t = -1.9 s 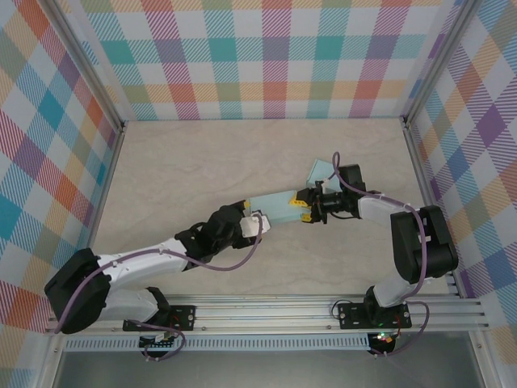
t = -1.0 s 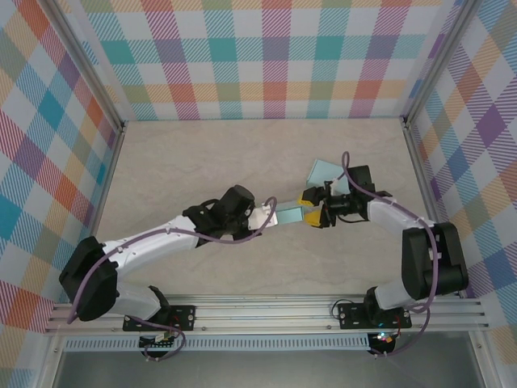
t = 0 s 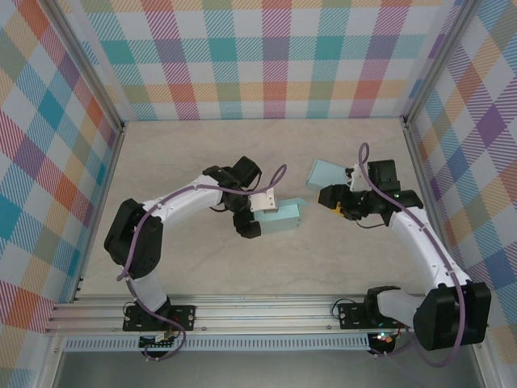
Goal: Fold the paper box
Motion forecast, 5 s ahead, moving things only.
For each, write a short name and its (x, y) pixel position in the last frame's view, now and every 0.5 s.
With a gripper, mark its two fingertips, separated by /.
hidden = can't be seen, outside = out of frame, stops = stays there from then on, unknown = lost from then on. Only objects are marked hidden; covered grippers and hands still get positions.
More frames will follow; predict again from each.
robot's left gripper: (253, 211)/(257, 232) (237, 180)/(254, 206) (225, 207)/(246, 214) (235, 205)/(250, 210) (239, 207)/(248, 211) (245, 211)/(246, 211) stops
robot's right gripper: (317, 200)/(328, 207) (308, 197)/(324, 197) (300, 200)/(314, 197) (296, 200)/(307, 197) (295, 202)/(303, 200) (295, 203)/(297, 203) (294, 203)/(296, 203) (295, 201)/(295, 201) (294, 201)/(294, 200) (293, 202)/(293, 202) (292, 207)/(293, 207)

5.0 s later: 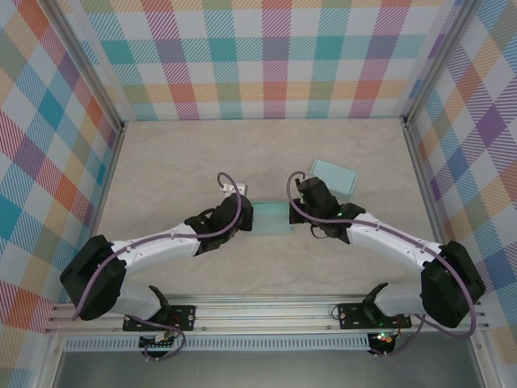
robot's left gripper: (245, 209)/(245, 209) (240, 213)/(252, 214) (231, 214)/(258, 216) (221, 208)/(248, 203) (223, 213)/(244, 207) (232, 214)/(242, 210) (236, 212)/(245, 208) stops
robot's right gripper: (292, 207)/(293, 207) (290, 210)/(290, 210) (285, 213)/(286, 212) (286, 213)/(286, 213) (286, 213)/(287, 213) (285, 217)/(292, 215) (285, 214)/(311, 211) (273, 205)/(303, 204) (264, 209)/(294, 207) (265, 213)/(293, 210) (262, 207)/(291, 205)

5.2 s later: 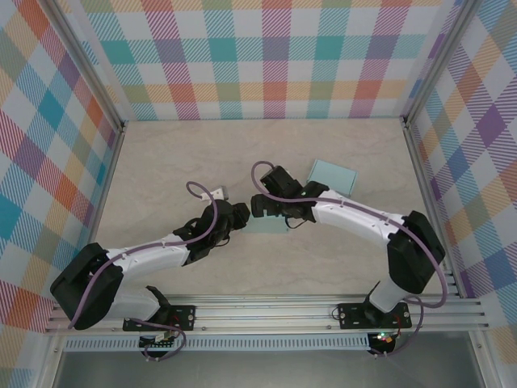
robot's left gripper: (238, 210)/(244, 208) (238, 210)/(244, 208) (239, 210)/(243, 208) (239, 210)/(243, 208) (239, 209)/(243, 207) (239, 209)/(240, 208) (238, 208)/(239, 208) (230, 211)/(233, 211) (226, 198)/(239, 199) (243, 188)/(258, 214) (254, 190)/(261, 218)
robot's right gripper: (258, 206)/(287, 203) (262, 208)/(290, 205) (280, 211)/(300, 211) (288, 217)/(305, 219) (287, 220)/(302, 222) (287, 219)/(293, 220) (286, 216)/(290, 216) (283, 215)/(293, 215) (276, 205)/(294, 203) (293, 198)/(322, 198) (310, 202)/(340, 205)

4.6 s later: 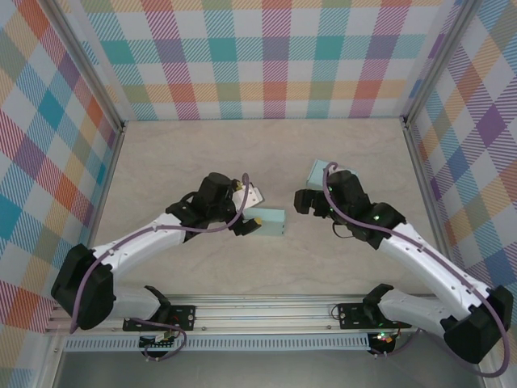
light blue paper box: (262, 221) (262, 222) (263, 223) (263, 222) (263, 213) (267, 199) (267, 193) (267, 189) stops
robot's left gripper: (244, 191)/(258, 218) (255, 191)/(261, 218) (255, 191)/(260, 220) (254, 195)/(258, 223) (256, 206)/(257, 220) (260, 192)/(261, 202) (262, 181)/(262, 199) (256, 180)/(259, 207) (212, 165)/(237, 185) (150, 195)/(182, 190) (146, 202)/(176, 196)
robot's right gripper: (300, 196)/(329, 198) (311, 201)/(341, 204) (310, 202)/(340, 205) (311, 202)/(341, 205) (316, 199)/(346, 204) (322, 199)/(352, 205) (327, 201)/(357, 208) (329, 200)/(360, 207) (339, 193)/(371, 199) (351, 189)/(383, 195) (365, 184)/(395, 192)

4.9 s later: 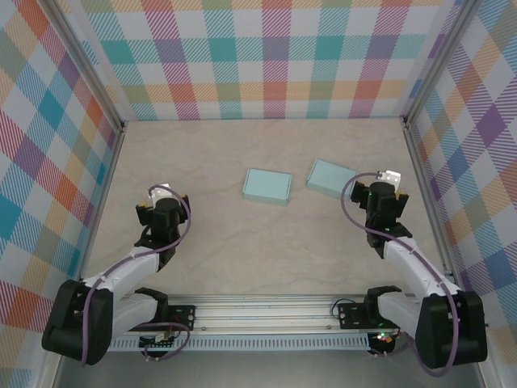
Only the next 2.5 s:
robot's left gripper: (146, 203)/(176, 197) (157, 197)/(186, 193) stops
robot's right gripper: (364, 184)/(394, 192) (362, 179)/(391, 187) (357, 183)/(386, 189) (345, 189)/(372, 191) (340, 187)/(366, 187) (339, 187)/(364, 186)

